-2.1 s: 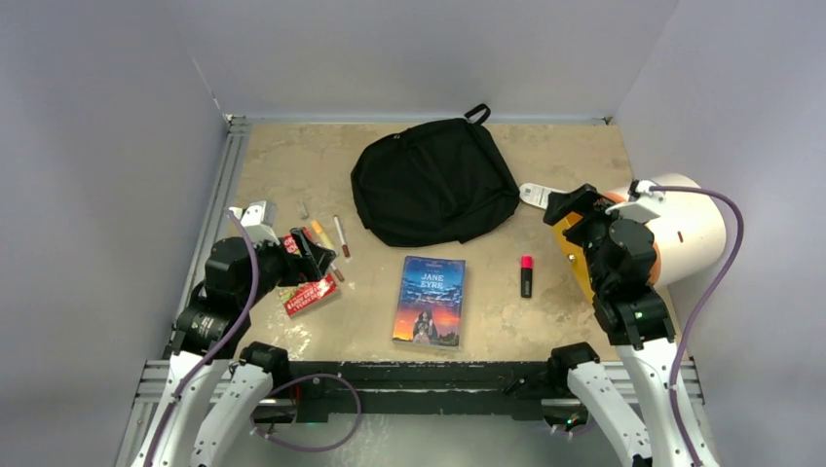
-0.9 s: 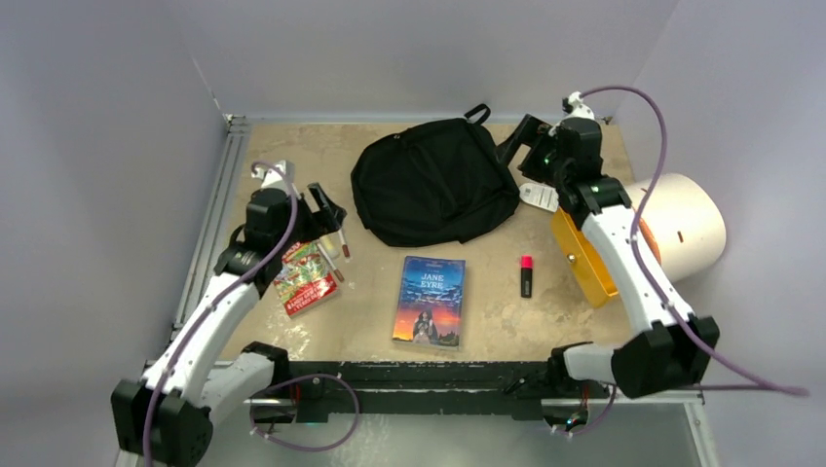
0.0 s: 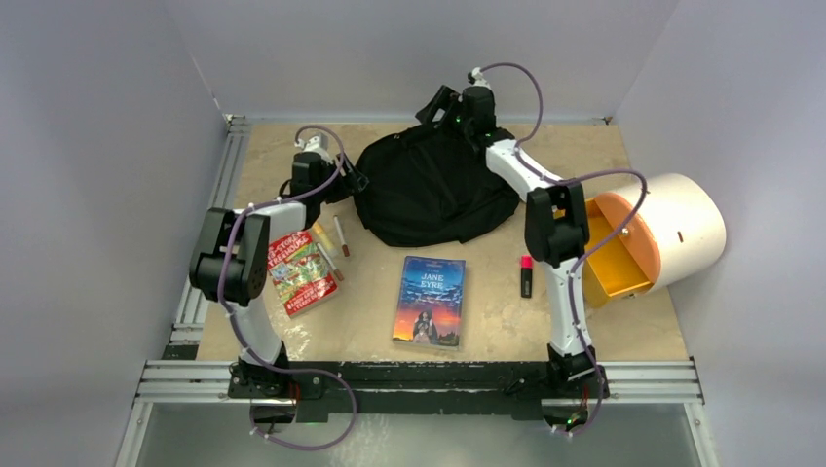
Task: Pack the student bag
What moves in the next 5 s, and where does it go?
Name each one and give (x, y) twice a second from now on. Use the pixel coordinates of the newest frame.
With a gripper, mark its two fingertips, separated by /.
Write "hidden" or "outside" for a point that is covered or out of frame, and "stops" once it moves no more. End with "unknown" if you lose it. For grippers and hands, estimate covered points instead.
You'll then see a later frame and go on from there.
black backpack: (434, 182) (436, 184) (448, 176) (461, 213) (459, 230) stops
black highlighter with pink cap: (527, 276) (527, 276) (527, 276) (527, 276) (529, 290) stops
robot's left gripper: (349, 187)/(367, 180) (368, 185)/(370, 184) (387, 154)/(388, 153) (397, 207)/(398, 206) (387, 241)/(388, 240) (382, 248)/(383, 247) stops
robot's right gripper: (420, 115)/(442, 126) (415, 119)/(436, 130) (433, 106)/(457, 117) (442, 131)/(467, 141) (435, 143)/(459, 150) (419, 155)/(442, 162) (410, 169)/(432, 176) (409, 160)/(432, 165) (404, 169)/(426, 172) (402, 173)/(420, 177) (405, 179)/(413, 182)

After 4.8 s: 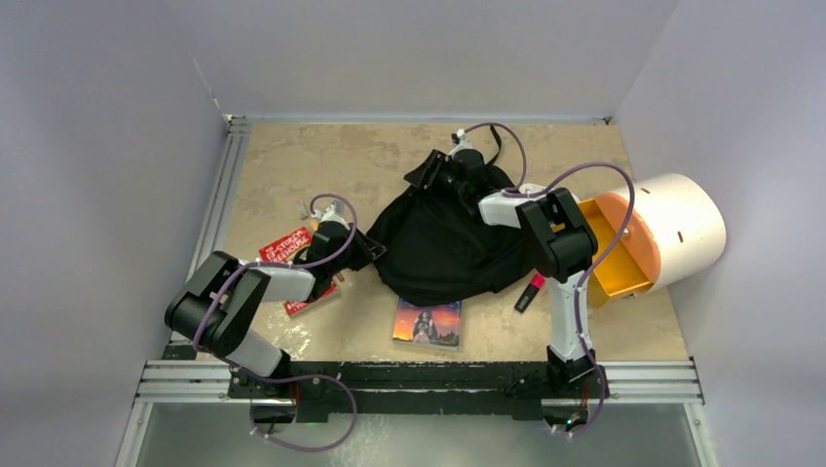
robot's left gripper: (384, 249)/(385, 248) (384, 249)/(385, 248) (384, 249)/(385, 248) (385, 249)/(386, 249) (385, 250)/(386, 249) (385, 250)/(386, 249) (385, 250)/(386, 249) (385, 250)/(386, 249) (385, 248)/(391, 244) (373, 228)/(392, 225) (353, 214)/(377, 213)
robot's right gripper: (405, 178)/(416, 182) (404, 179)/(412, 183) (412, 163)/(424, 168) (415, 179)/(427, 185) (412, 184)/(423, 188) (412, 187)/(418, 190) (413, 189)/(415, 191) (414, 186)/(414, 186) (407, 177)/(407, 177) (402, 180)/(402, 180) (407, 168)/(407, 168)

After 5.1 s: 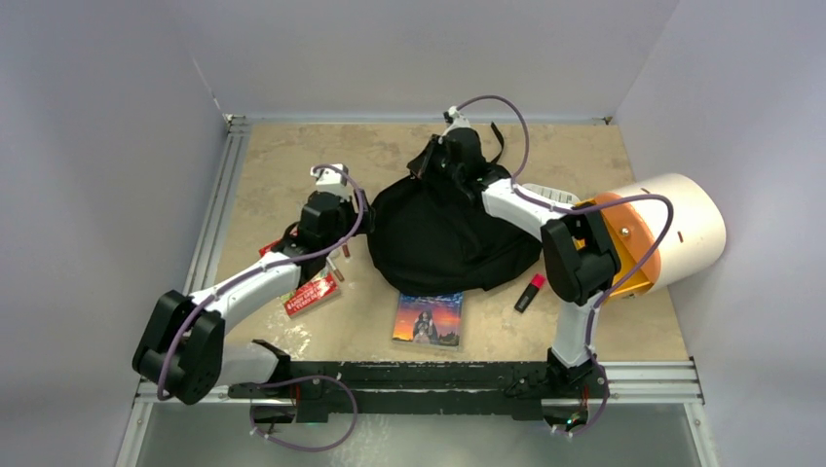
robot's left gripper: (349, 211)/(374, 211) (383, 185)/(400, 196) (403, 166)/(418, 180) (414, 164)/(424, 174) (422, 163)/(424, 165) (422, 166)/(423, 167) (422, 170)/(423, 171) (422, 170)/(424, 171) (418, 173)/(419, 174) (398, 174)/(399, 175) (385, 194)/(386, 194)
robot's right gripper: (409, 165)/(409, 165) (418, 161)/(418, 161) (420, 160)/(420, 160) (418, 161)/(418, 161) (419, 159)/(419, 159) (434, 157)/(444, 160) (439, 169)/(458, 171) (429, 186)/(445, 184) (433, 188)/(433, 188) (433, 187)/(433, 187) (440, 183)/(440, 183)

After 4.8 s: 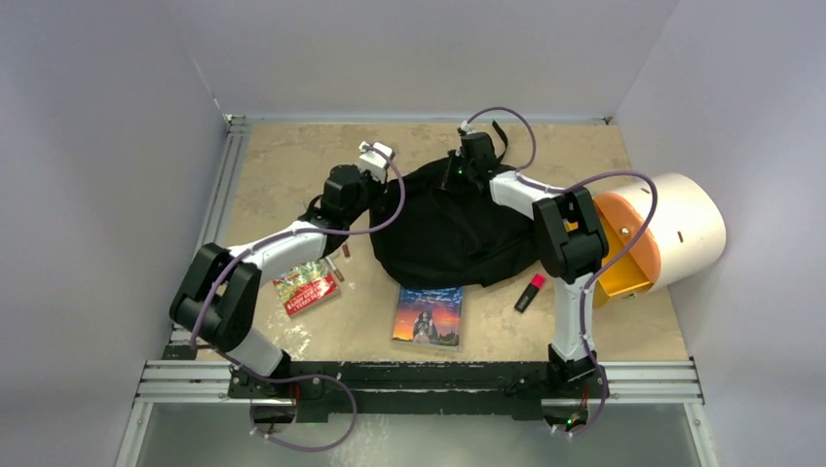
black backpack: (458, 222) (462, 222) (465, 222) (463, 223) (460, 224) (458, 224) (452, 221) (440, 210) (435, 201) (432, 195) (432, 194)
robot's left gripper: (386, 183)/(388, 183) (384, 216)/(385, 217) (401, 244)/(403, 244) (405, 262)/(407, 263) (392, 260)/(394, 261) (388, 265)/(390, 265) (389, 264)/(391, 264) (402, 241)/(403, 242) (411, 241)/(412, 242) (428, 243)/(429, 244) (455, 249)/(457, 250)
robot's right gripper: (439, 184)/(439, 184) (441, 183)/(441, 183) (440, 183)/(440, 183) (438, 186)/(438, 186) (434, 170)/(447, 174) (380, 204)/(408, 207) (387, 218)/(391, 219) (377, 190)/(377, 190) (391, 162)/(391, 162) (390, 160)/(390, 160) (387, 156)/(387, 156)

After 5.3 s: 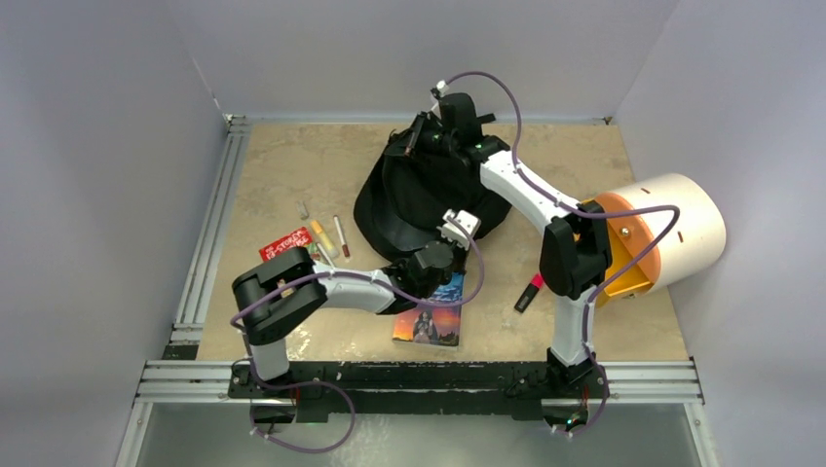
black backpack: (431, 192) (431, 187) (430, 181) (428, 180) (426, 182) (425, 184) (425, 184) (426, 184) (427, 187) (421, 182) (415, 174)
robot's left gripper: (471, 240)/(473, 241) (490, 229)/(491, 230) (494, 215)/(495, 216) (486, 223)/(497, 233) (437, 241)/(458, 255) (366, 251)/(393, 243) (370, 236)/(395, 226) (387, 229)/(412, 218) (382, 236)/(402, 228) (382, 233)/(383, 232) (359, 192)/(360, 192)
robot's right gripper: (387, 152)/(387, 152) (392, 150)/(392, 150) (395, 148)/(395, 148) (395, 150)/(395, 150) (396, 154)/(396, 154) (397, 156)/(397, 156) (399, 160)/(399, 160) (400, 162)/(400, 162) (403, 163)/(405, 164) (417, 160)/(435, 162) (446, 214)/(466, 212)

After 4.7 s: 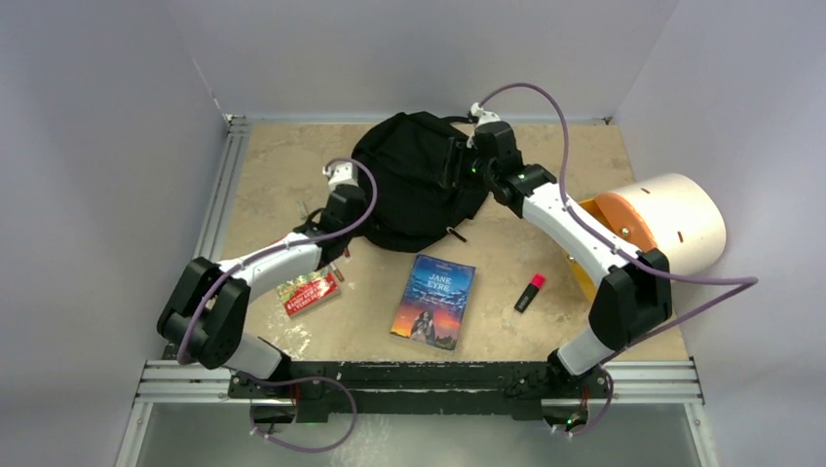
robot's left gripper: (370, 216)/(371, 216) (357, 193)/(358, 193) (360, 194)/(362, 194) (360, 194)/(362, 194) (356, 197)/(358, 197) (354, 198)/(355, 198) (345, 197)/(355, 195) (344, 217)/(364, 209) (367, 238)/(388, 226) (372, 235)/(388, 225) (376, 233)/(378, 232)
robot's right gripper: (438, 176)/(459, 176) (440, 227)/(459, 224) (431, 233)/(448, 230) (438, 232)/(438, 232) (446, 206)/(446, 206) (454, 194)/(454, 194) (449, 220)/(449, 220) (435, 226)/(435, 226) (422, 236)/(422, 236) (419, 241)/(419, 241) (430, 226)/(430, 226)

